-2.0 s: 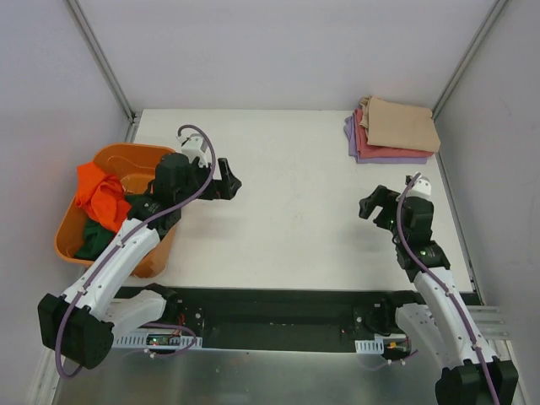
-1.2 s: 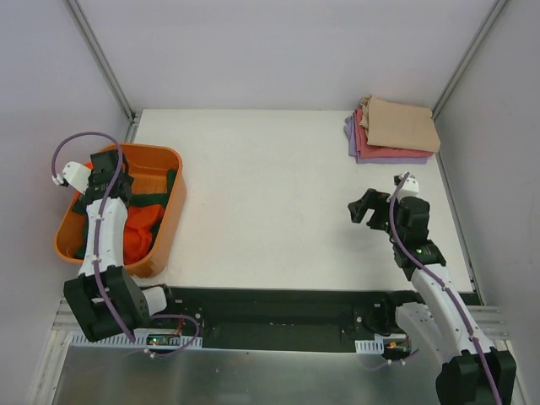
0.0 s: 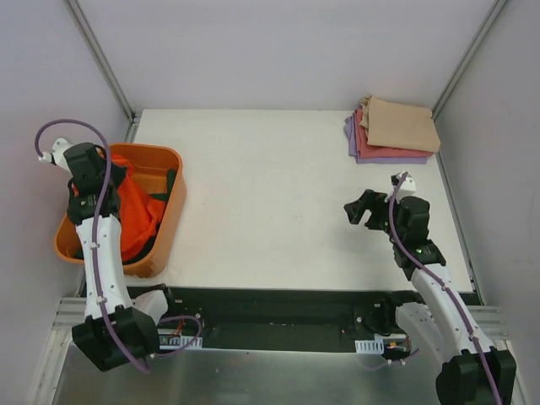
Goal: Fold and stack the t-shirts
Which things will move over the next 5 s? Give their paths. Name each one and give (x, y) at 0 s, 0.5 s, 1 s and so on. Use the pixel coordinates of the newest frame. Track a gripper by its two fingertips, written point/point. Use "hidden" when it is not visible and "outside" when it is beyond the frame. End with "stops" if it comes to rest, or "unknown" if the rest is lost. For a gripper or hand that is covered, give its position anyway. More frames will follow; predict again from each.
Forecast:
orange t-shirt: (127, 206) (178, 134) (264, 141) (309, 189) (309, 193) (309, 193) (309, 193) (309, 193) (320, 191) stops
robot's left gripper: (117, 167)/(117, 166) (167, 69)/(167, 69) (273, 76)/(273, 76) (280, 148)/(299, 148) (233, 199)/(258, 196) (224, 210)/(250, 204) (225, 209)/(250, 203) (231, 210)/(256, 205) (279, 228)/(303, 231) (300, 242)/(322, 246) (313, 243)/(319, 243)
robot's right gripper: (346, 205)/(370, 208) (348, 203)/(372, 205) (349, 203)/(373, 205) (350, 207)/(375, 210) (330, 214)/(354, 215) (294, 222)/(312, 217) (300, 228)/(311, 225) (313, 218)/(313, 218) (367, 183)/(367, 183) (378, 192)/(378, 192) (379, 193)/(379, 193)

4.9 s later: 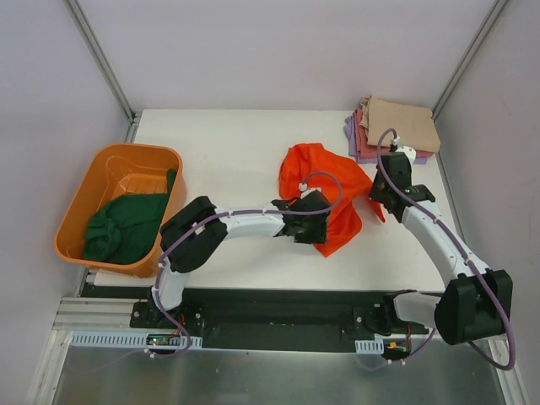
orange t-shirt: (325, 192) (318, 189) (298, 169) (304, 156) (294, 131) (303, 126) (302, 154) (300, 163) (300, 163) (302, 171) (312, 186)
robot's left gripper: (313, 242)/(325, 243) (286, 226)/(287, 226) (235, 133)/(235, 133) (204, 77)/(204, 77) (226, 46)/(226, 46) (224, 75)/(224, 76) (231, 201)/(258, 211) (222, 184)/(252, 183) (222, 172)/(247, 167) (222, 196)/(247, 190) (226, 215)/(253, 210)
robot's right gripper: (379, 192)/(379, 192) (382, 193)/(382, 193) (376, 153)/(376, 153) (393, 116)/(393, 116) (377, 71)/(377, 71) (385, 106)/(385, 106) (345, 237)/(367, 227) (329, 220)/(355, 214) (308, 229)/(333, 229) (326, 226)/(350, 233) (362, 223)/(383, 239)

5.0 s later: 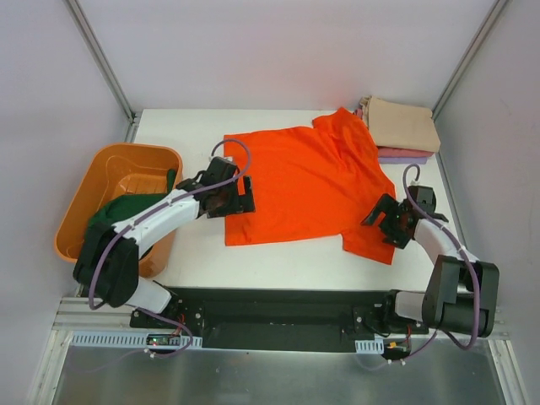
orange t-shirt: (312, 186) (312, 186) (312, 186) (312, 186) (311, 185) (310, 184) (309, 181) (308, 175) (315, 161) (324, 161) (324, 174)
robot's left gripper: (227, 214)/(254, 209) (224, 234)/(238, 230) (224, 240)/(233, 237) (232, 238)/(232, 238) (229, 232)/(230, 232) (225, 229)/(225, 229) (225, 229)/(225, 229) (225, 228)/(225, 228) (223, 160)/(223, 160) (184, 98)/(185, 98) (137, 90)/(138, 90)
robot's right gripper: (362, 223)/(383, 238) (380, 220)/(402, 236) (382, 226)/(404, 243) (386, 227)/(410, 244) (381, 242)/(405, 260) (374, 252)/(390, 265) (372, 254)/(383, 263) (371, 250)/(371, 250) (404, 173)/(404, 173) (466, 116)/(466, 116) (521, 113)/(521, 113)

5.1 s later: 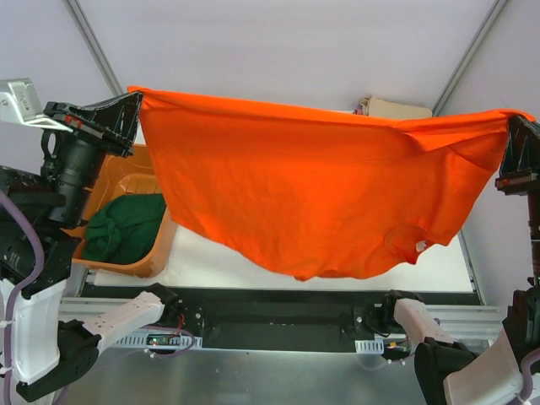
orange t-shirt: (322, 181) (306, 214) (302, 229) (301, 233) (299, 237) (298, 239) stops
robot's left gripper: (141, 89)/(141, 89) (221, 126)/(222, 125) (230, 158)/(231, 158) (227, 164)/(228, 164) (223, 166)/(224, 165) (221, 172)/(221, 172) (216, 175)/(224, 173) (217, 169)/(243, 163) (229, 185)/(253, 179) (223, 186)/(247, 179) (223, 186)/(247, 179)
robot's right gripper: (520, 111)/(520, 111) (409, 123)/(409, 123) (372, 169)/(372, 169) (371, 183)/(371, 183) (371, 206)/(371, 206) (362, 230)/(362, 230) (353, 241)/(364, 248) (347, 219)/(373, 230) (331, 198)/(356, 206) (371, 211)/(394, 225) (338, 210)/(362, 218)

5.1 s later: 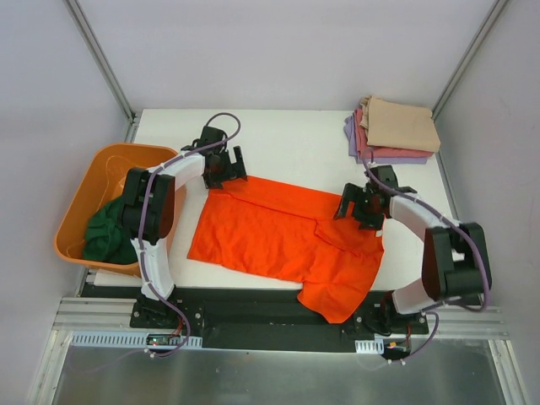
orange t-shirt: (295, 240) (301, 228) (305, 217) stops
robot's left gripper: (223, 187)/(247, 179) (225, 183)/(248, 173) (227, 176)/(249, 166) (218, 193)/(243, 183) (208, 250)/(231, 240) (203, 251)/(212, 246) (203, 250)/(210, 246) (202, 244)/(209, 240) (209, 241)/(210, 241) stops
robot's right gripper: (335, 217)/(359, 226) (345, 187)/(366, 198) (351, 183)/(372, 193) (349, 198)/(375, 204) (351, 213)/(377, 220) (352, 213)/(379, 220) (354, 220)/(381, 227) (356, 222)/(383, 227) (353, 229)/(381, 233) (331, 287)/(355, 282) (350, 286)/(355, 285)

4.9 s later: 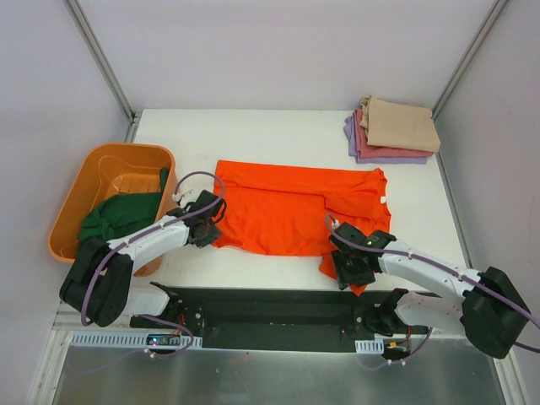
orange t-shirt: (305, 217) (303, 213) (302, 201) (300, 196) stops
robot's left gripper: (211, 239)/(212, 239) (211, 232)/(212, 232) (212, 210)/(213, 210) (213, 194)/(214, 194) (214, 188)/(218, 185) (212, 184)/(236, 170) (226, 195)/(251, 183) (224, 184)/(247, 172) (225, 169)/(248, 157) (227, 173)/(252, 163) (236, 161)/(261, 152)
robot's right gripper: (343, 288)/(357, 285) (356, 269)/(356, 269) (360, 227)/(360, 227) (361, 203)/(361, 203) (359, 194)/(359, 194) (356, 177)/(382, 177) (337, 200)/(363, 203) (337, 201)/(362, 205) (336, 198)/(361, 203) (306, 180)/(328, 186) (320, 181)/(344, 187)

